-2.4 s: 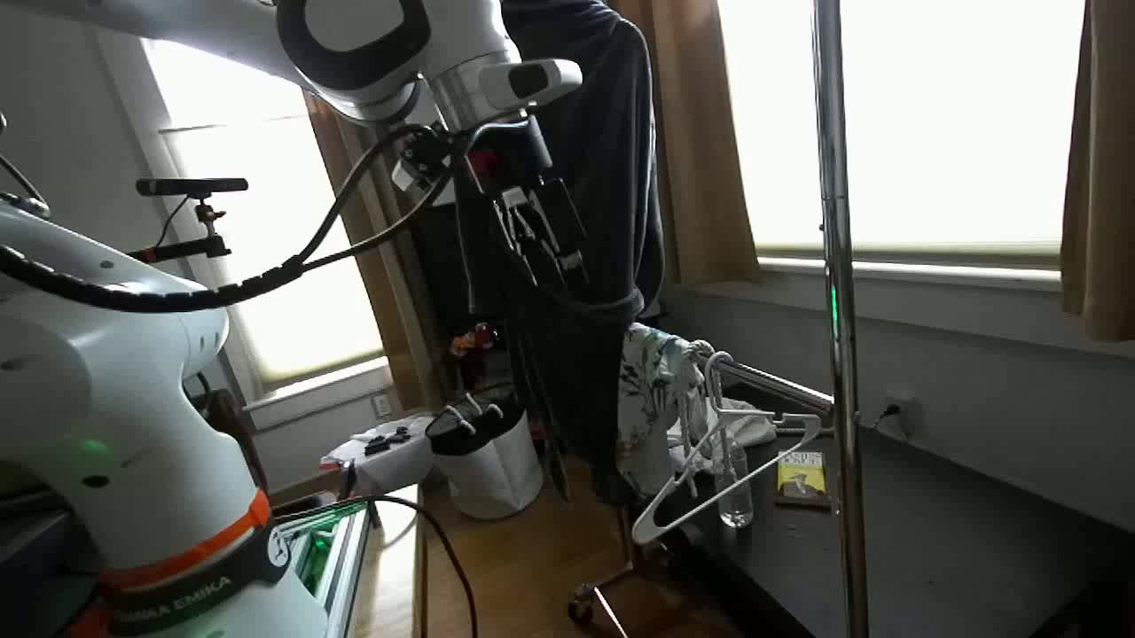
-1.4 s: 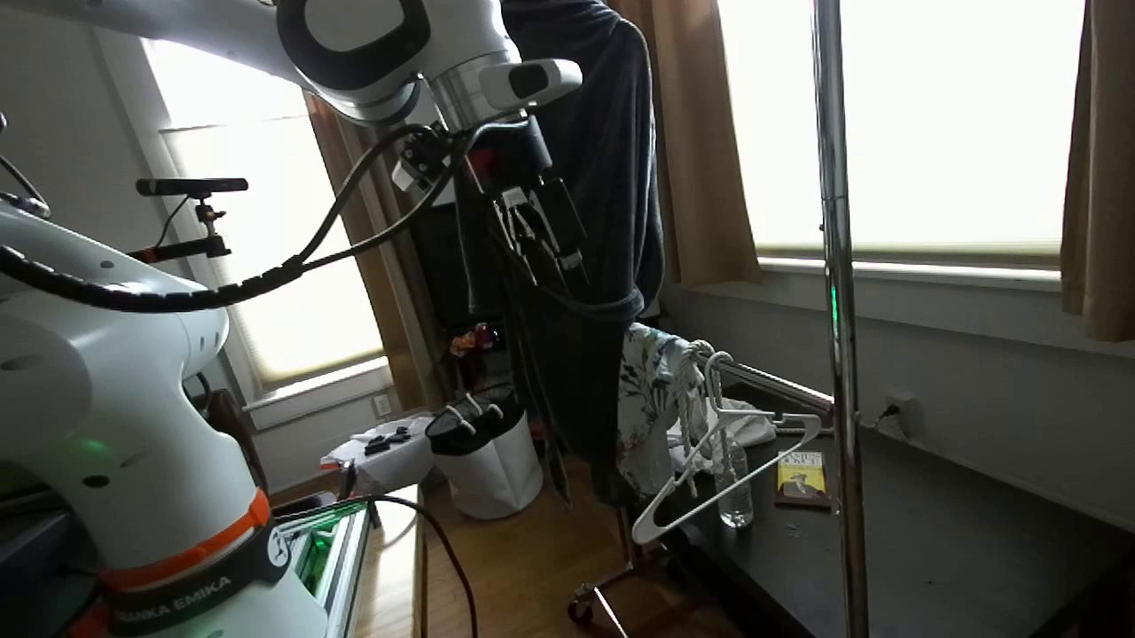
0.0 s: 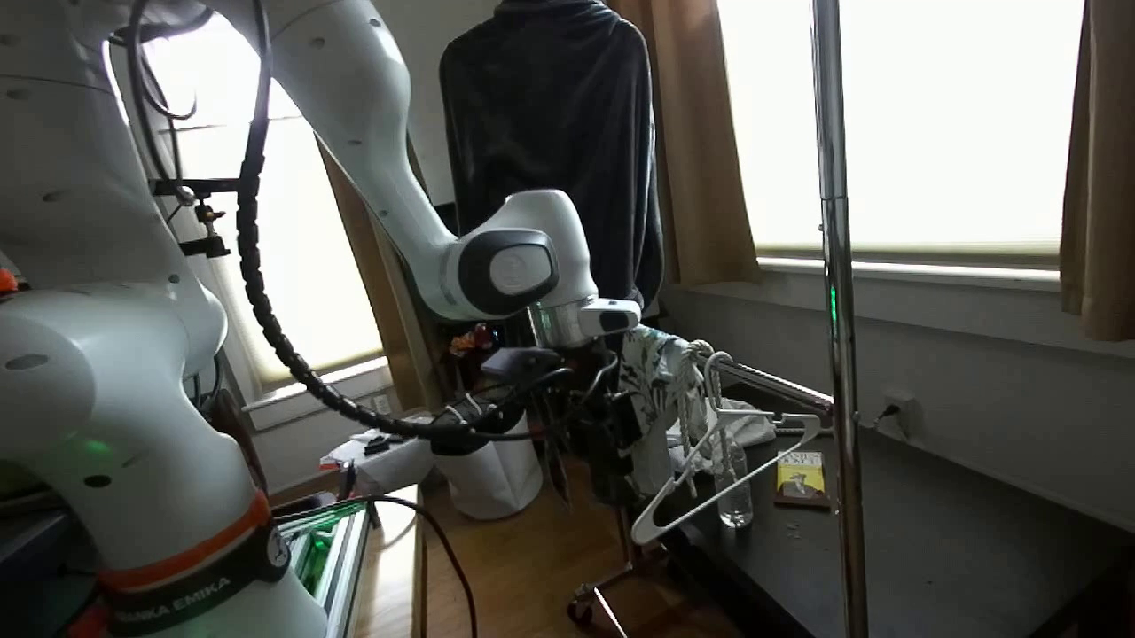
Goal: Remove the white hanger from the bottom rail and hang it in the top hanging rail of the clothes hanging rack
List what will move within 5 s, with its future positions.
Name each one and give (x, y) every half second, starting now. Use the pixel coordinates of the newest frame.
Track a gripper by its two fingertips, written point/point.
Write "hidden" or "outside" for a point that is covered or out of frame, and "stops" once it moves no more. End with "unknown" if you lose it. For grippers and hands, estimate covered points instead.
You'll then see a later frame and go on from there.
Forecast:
white plastic hanger: (725, 450) (725, 450) (725, 450) (725, 450) (725, 450) (713, 447) (683, 433) (668, 433) (658, 425) (618, 361) (600, 275)
chrome clothes rack with garments: (709, 337) (709, 337) (709, 337) (711, 337) (713, 337) (711, 337) (692, 340) (679, 343) (691, 341) (703, 339) (705, 339)
gripper: (626, 471)/(584, 455) (641, 468)/(600, 451) (670, 446)/(635, 425) (696, 464)/(661, 445) (712, 474)/(698, 467) (707, 454)/(705, 454) (655, 444)/(654, 443) (675, 430)/(674, 429) (650, 421)/(649, 420) (608, 369)/(608, 369) (570, 301)/(570, 302)

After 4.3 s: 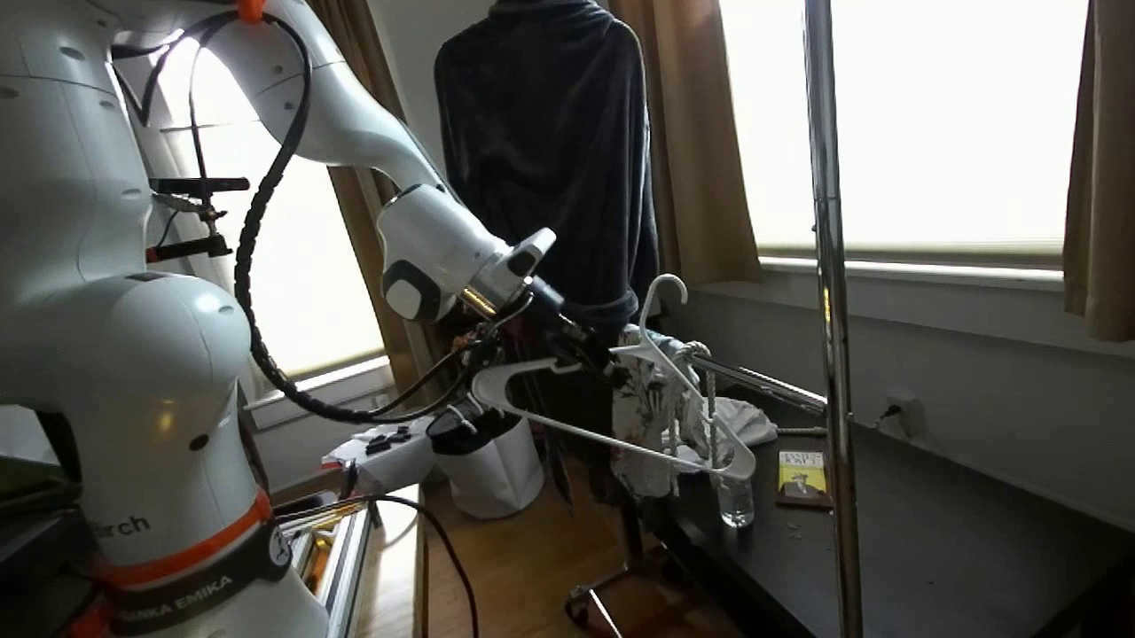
white plastic hanger: (624, 390) (606, 304) (588, 218) (571, 138) (561, 87) (552, 35) (546, 4) hidden hidden hidden (626, 2)
gripper: (622, 383)/(621, 383) (580, 339)/(579, 340) (564, 201)/(563, 202) (585, 137)/(584, 138) (590, 80)/(589, 81) outside outside outside outside outside outside

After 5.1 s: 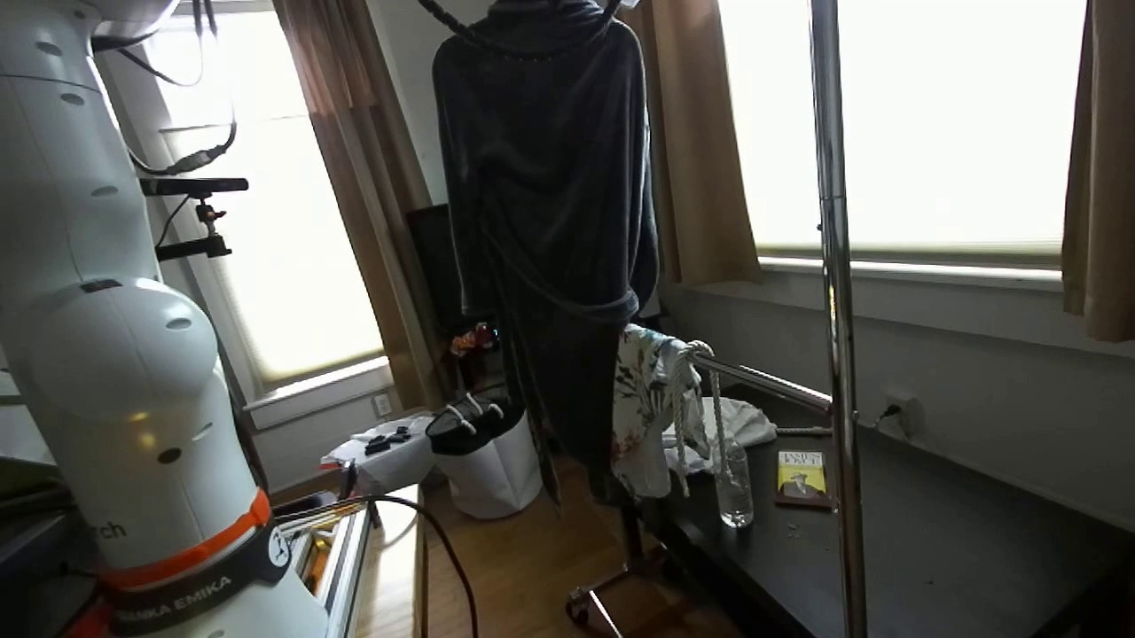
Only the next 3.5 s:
white plastic hanger: (626, 2) (628, 3) (629, 5) (630, 5) (626, 4) (638, 0) (586, 0) (562, 1)

